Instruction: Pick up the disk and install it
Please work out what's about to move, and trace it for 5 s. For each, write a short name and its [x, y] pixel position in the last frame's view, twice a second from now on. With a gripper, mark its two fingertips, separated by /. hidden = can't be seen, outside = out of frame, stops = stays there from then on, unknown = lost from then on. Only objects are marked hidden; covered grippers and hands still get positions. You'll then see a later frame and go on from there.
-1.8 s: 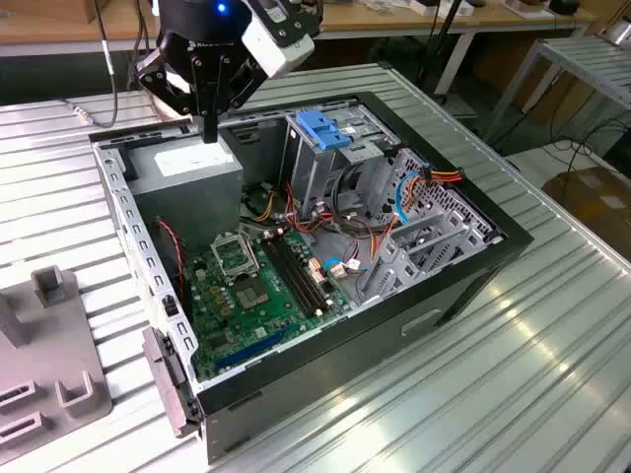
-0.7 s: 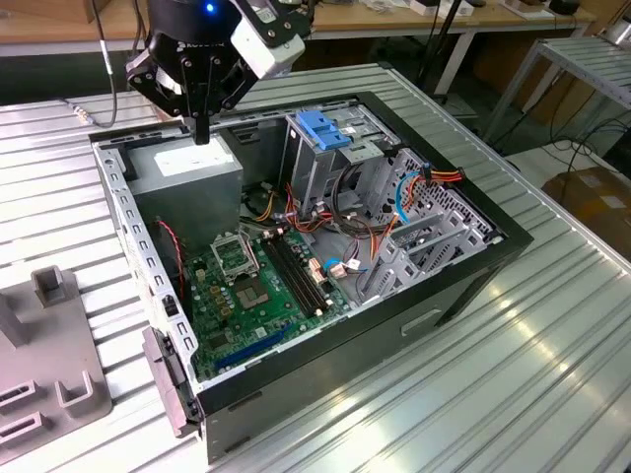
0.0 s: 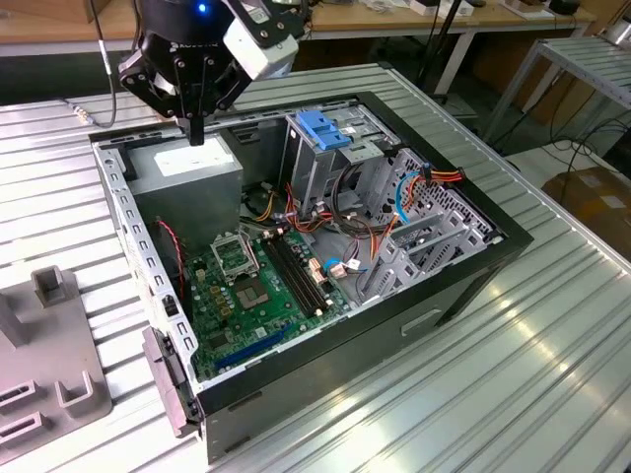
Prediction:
gripper: [199, 145]/[199, 145] [192, 146]/[192, 146] [186, 147]/[186, 147] [181, 148]/[181, 148] [174, 150]/[174, 150] [165, 151]/[165, 151] [158, 153]/[158, 153] [148, 155]/[148, 155] [139, 157]/[138, 157] [131, 158]/[131, 158] [124, 160]/[123, 160]

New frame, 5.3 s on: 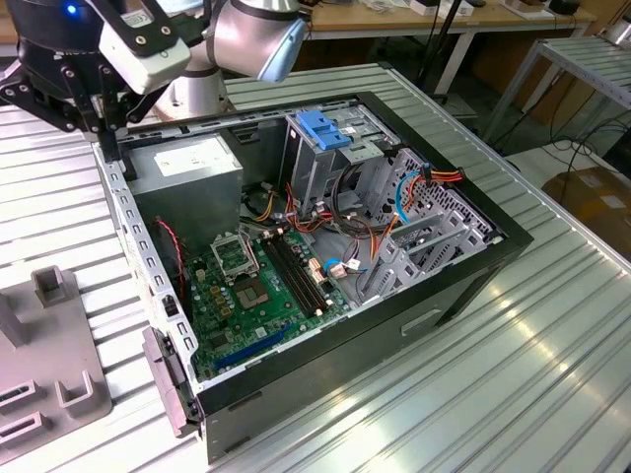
gripper: [118, 160]/[118, 160] [105, 163]/[105, 163] [89, 166]/[89, 166] [69, 170]/[69, 170] [43, 173]/[42, 173] [10, 175]/[10, 176] outside outside outside outside outside

